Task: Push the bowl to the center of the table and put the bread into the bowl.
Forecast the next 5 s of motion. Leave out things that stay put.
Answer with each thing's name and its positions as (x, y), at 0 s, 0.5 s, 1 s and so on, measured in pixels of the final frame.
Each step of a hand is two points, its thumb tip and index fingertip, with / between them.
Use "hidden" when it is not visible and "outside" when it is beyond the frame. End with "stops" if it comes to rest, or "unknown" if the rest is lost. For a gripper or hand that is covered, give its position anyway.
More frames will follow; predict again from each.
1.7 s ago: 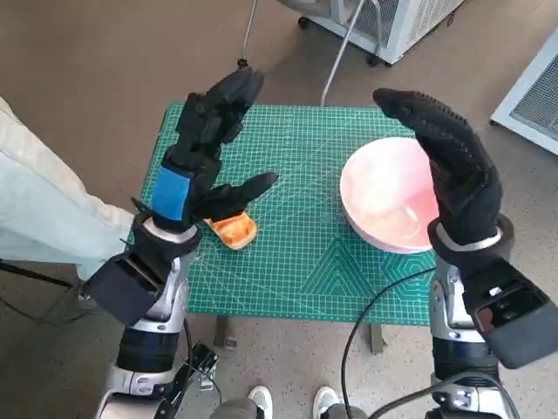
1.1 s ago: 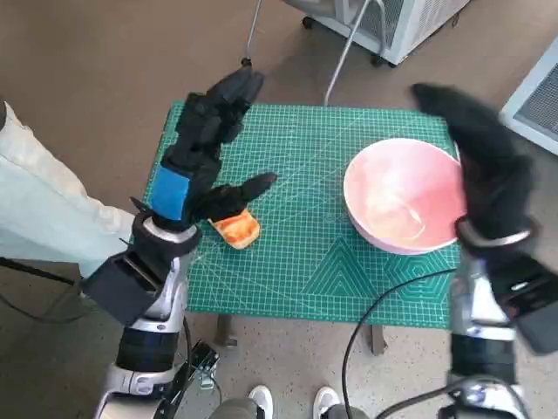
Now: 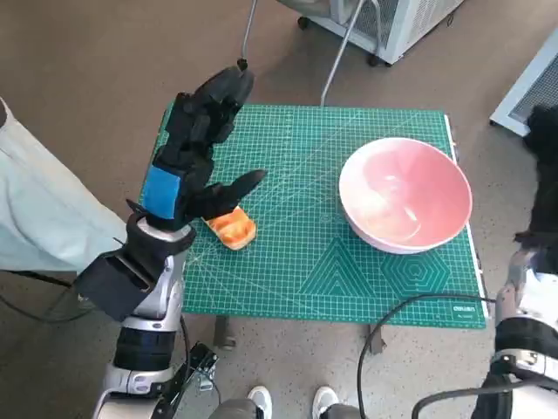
pink bowl: (405, 196) (405, 196) (387, 196) (353, 198) (325, 202) (316, 203) (310, 203) stops
hand on the left: (265, 172)/(252, 73) (258, 171)/(244, 73) (247, 175)/(228, 80) (231, 183)/(211, 88) (216, 188)/(189, 98) (202, 193)/(183, 106) (189, 199)/(181, 112) (183, 209)/(201, 130) (187, 222)/(224, 166) (195, 231)/(235, 184) (206, 236)/(239, 194)
hand on the right: (555, 161)/(528, 127) (546, 158)/(506, 143) (506, 151)/(469, 146) (468, 141)/(430, 137) (442, 133)/(400, 128) (423, 122)/(379, 104) (407, 110)/(361, 75) (386, 107)/(334, 75) (395, 127)/(333, 91) (402, 132)/(338, 94) (410, 134)/(345, 94)

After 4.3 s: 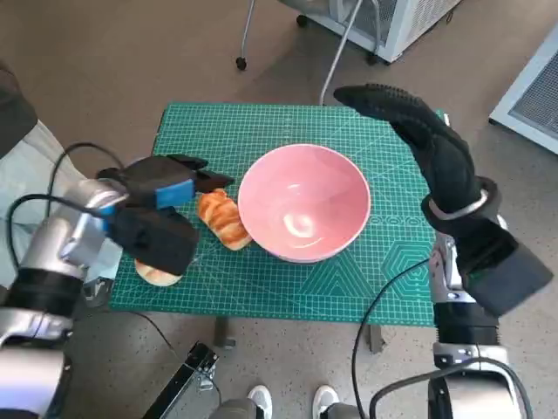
oblong bread roll: (228, 218) (228, 218) (228, 218) (229, 220) (223, 223) (216, 197) (211, 151) (225, 127) (287, 179) (299, 205) (313, 206)
hand on the left: (190, 230)/(234, 180) (201, 234)/(237, 190) (210, 236)/(241, 195) (214, 235)/(242, 200) (209, 236)/(241, 200) (201, 211)/(237, 165) (195, 168)/(231, 109) (208, 145)/(247, 80) (271, 196)/(313, 146) (285, 224)/(322, 180) (282, 224)/(322, 162)
hand on the right: (399, 131)/(335, 93) (407, 133)/(342, 94) (412, 138)/(347, 98) (417, 143)/(352, 103) (422, 145)/(357, 106) (425, 145)/(362, 105) (427, 144)/(367, 102) (429, 143)/(371, 100) (432, 146)/(375, 102) (436, 149)/(380, 105) (438, 150)/(383, 106)

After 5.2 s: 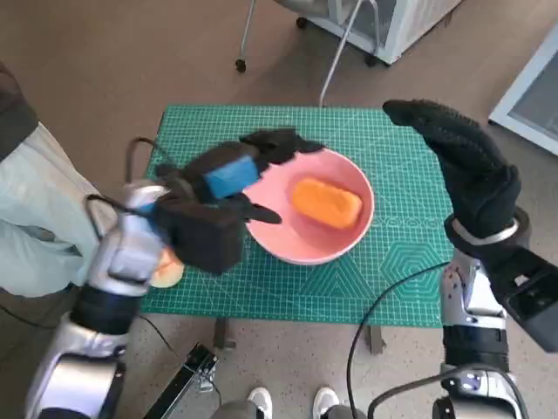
oblong bread roll: (325, 203) (315, 211) (319, 216) (320, 209) stops
round bread bun: (162, 259) (162, 259) (162, 259) (162, 259) (162, 259) (163, 257) (161, 249) (160, 234) (199, 179) (263, 162) (275, 182)
hand on the left: (281, 219)/(324, 146) (216, 209)/(263, 132) (136, 264)/(175, 185) (132, 286)/(165, 208) (146, 291)/(179, 225) (163, 279)/(194, 227) (164, 268)/(188, 227) (164, 253)/(186, 217) (203, 202)/(226, 158) (264, 185)/(296, 143) (274, 204)/(308, 166)
hand on the right: (439, 150)/(384, 107) (439, 148)/(385, 103) (439, 148)/(385, 102) (438, 143)/(383, 98) (436, 140)/(381, 95) (439, 138)/(383, 92) (442, 138)/(385, 92) (440, 138)/(383, 93) (432, 137)/(375, 92) (424, 137)/(366, 93) (415, 137)/(357, 90)

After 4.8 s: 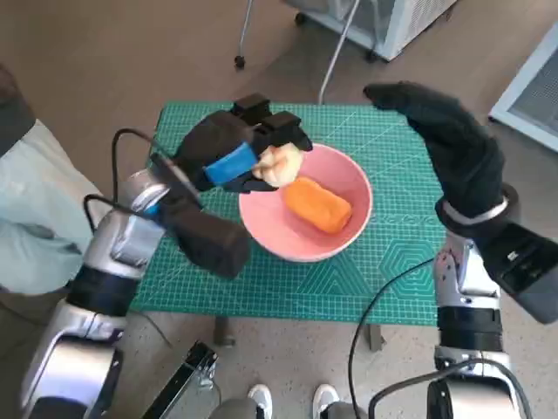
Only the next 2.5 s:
pink bowl: (307, 203) (307, 203) (294, 205) stops
oblong bread roll: (321, 206) (321, 206) (309, 208) stops
round bread bun: (278, 165) (271, 209) (266, 220) (267, 223) (269, 225) (270, 228)
hand on the left: (277, 187)/(311, 148) (270, 229)/(304, 193) (260, 234)/(304, 172) (244, 214)/(267, 143) (228, 193)/(230, 114) (213, 173)/(193, 86)
hand on the right: (421, 136)/(364, 90) (406, 137)/(347, 91) (398, 138)/(341, 93) (386, 135)/(328, 89) (373, 133)/(316, 85) (361, 130)/(303, 81)

